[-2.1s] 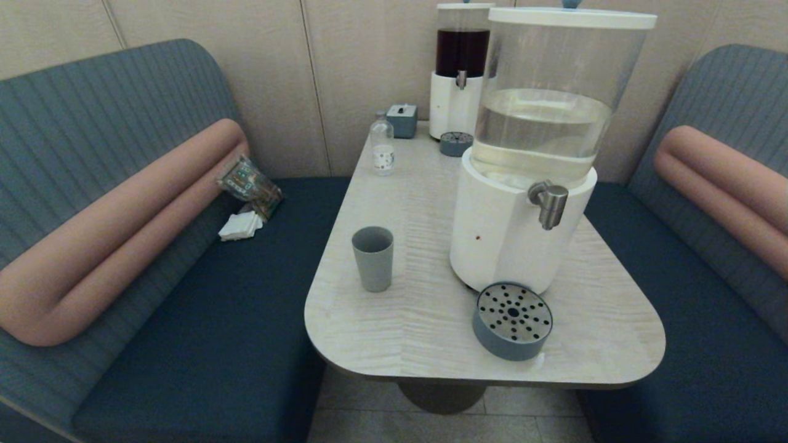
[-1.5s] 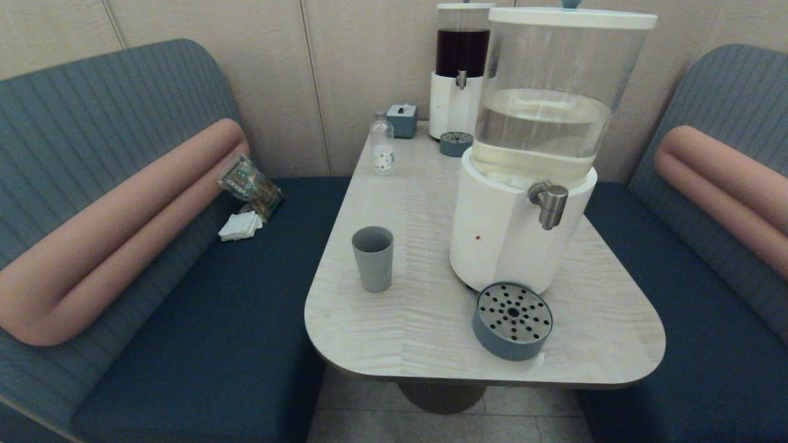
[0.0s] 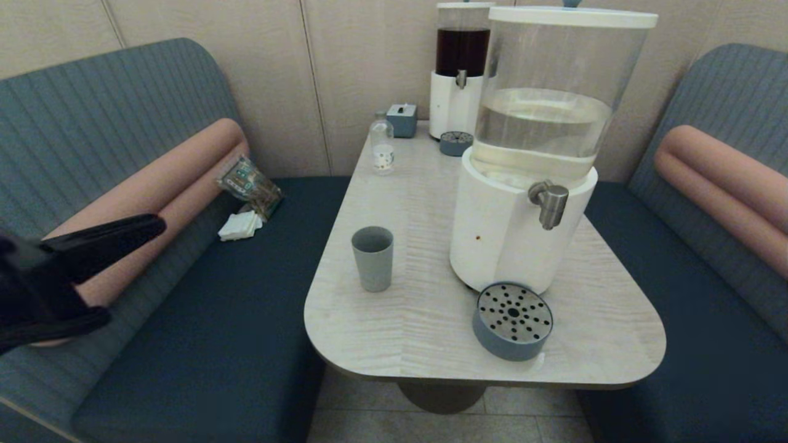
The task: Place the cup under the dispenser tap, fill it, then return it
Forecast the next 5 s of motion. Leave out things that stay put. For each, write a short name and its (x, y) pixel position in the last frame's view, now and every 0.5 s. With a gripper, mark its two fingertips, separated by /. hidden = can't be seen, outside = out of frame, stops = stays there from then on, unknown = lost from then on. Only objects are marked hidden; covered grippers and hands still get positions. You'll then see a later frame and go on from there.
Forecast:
grey cup: (373, 258) (373, 258) (373, 258) (373, 258) (373, 258) (373, 258) (372, 258) (384, 254) (404, 248) (444, 258) (492, 274)
robot's left gripper: (155, 218)/(156, 218) (241, 214)/(256, 226) (280, 257)/(303, 290) (316, 258)/(334, 294) (334, 242)/(354, 275) (359, 248)/(378, 281) (372, 242)/(390, 266) (373, 245)/(387, 263) (391, 231)/(407, 254) (465, 238)/(487, 266) (498, 253)/(520, 283)

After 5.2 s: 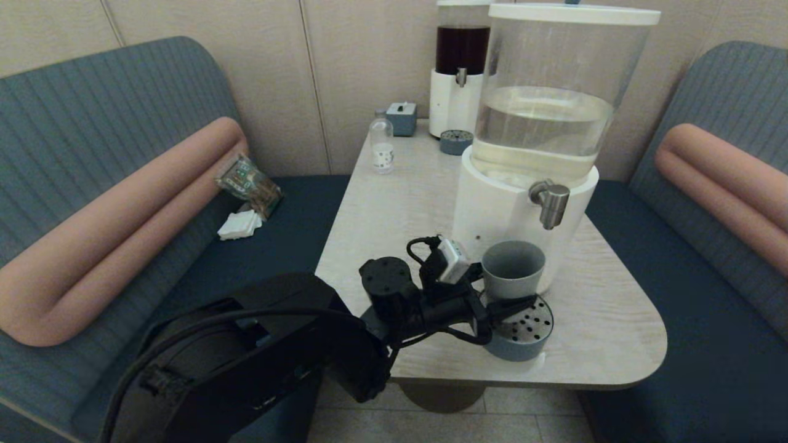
robot's left gripper: (509, 261)/(531, 291) (518, 263)/(541, 292) (518, 266)/(541, 295) (513, 258)/(546, 297) (504, 259)/(542, 303) (490, 277)/(530, 328) (452, 262)/(483, 294) (357, 170)/(358, 170) outside outside outside

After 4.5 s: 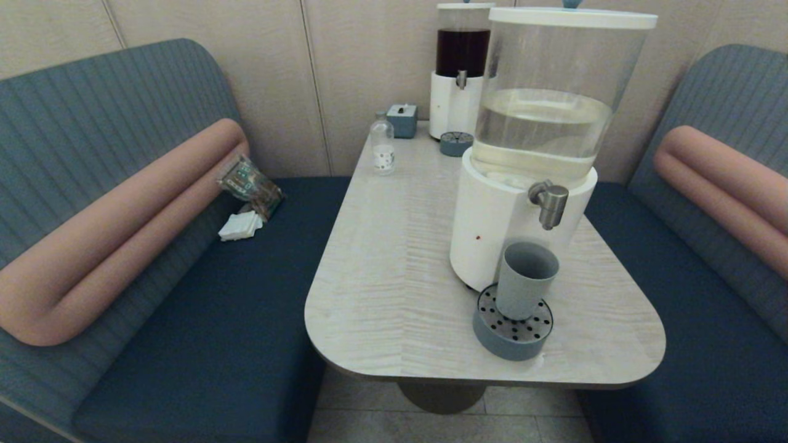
robot's right gripper: outside outside outside outside outside outside (720, 179)/(722, 179) (616, 174)/(618, 174) (579, 178)/(581, 178) (561, 185)/(563, 185) (547, 186)/(548, 186)

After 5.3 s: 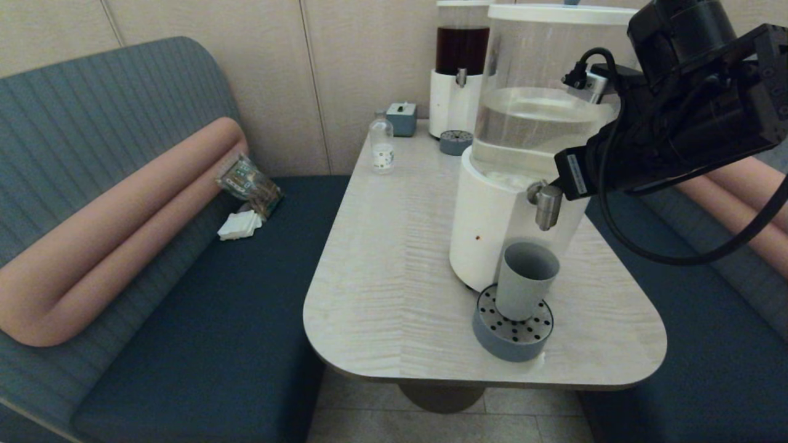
robot's right gripper: (543, 186)/(544, 185) (533, 177)/(534, 177) (527, 180)/(528, 179) (527, 180)/(528, 180) (554, 156)/(555, 156) (650, 135)/(651, 135) outside outside outside outside outside

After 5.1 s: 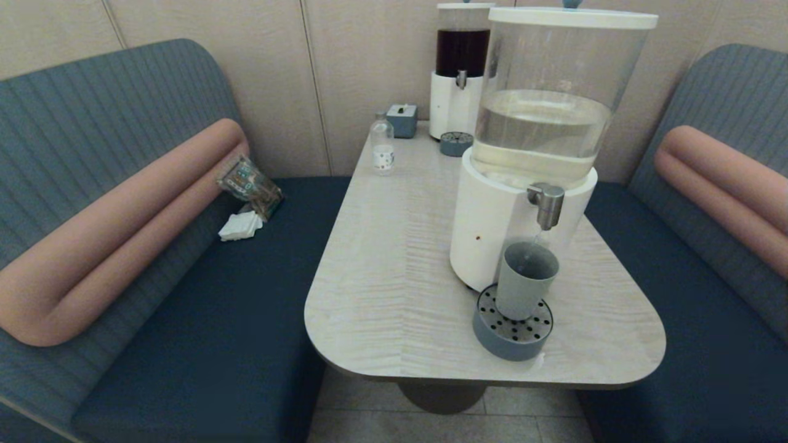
robot's right gripper: outside outside outside outside outside (665, 140)/(667, 140) (572, 175)/(573, 175) (537, 189)/(538, 189) (514, 181)/(516, 181) (518, 184)/(519, 184) (522, 185)/(524, 185)

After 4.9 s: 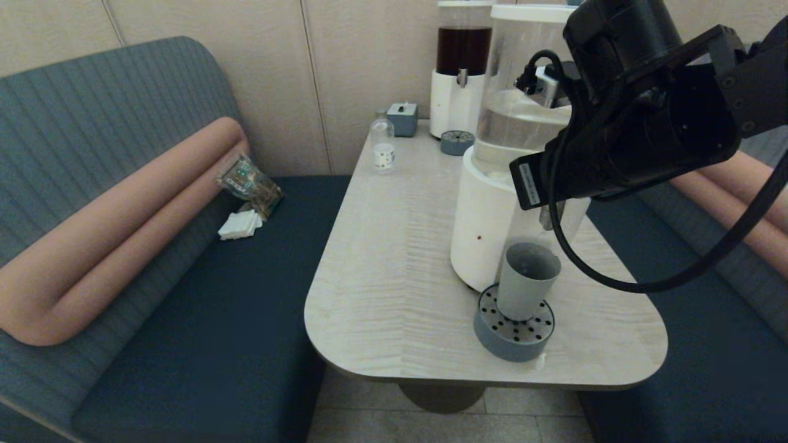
robot's right gripper: (522, 185)/(523, 185) (526, 183)/(528, 182) (535, 177)/(536, 177) (540, 175)/(542, 174) (534, 175)/(536, 175) (559, 137)/(561, 137) outside outside outside outside outside

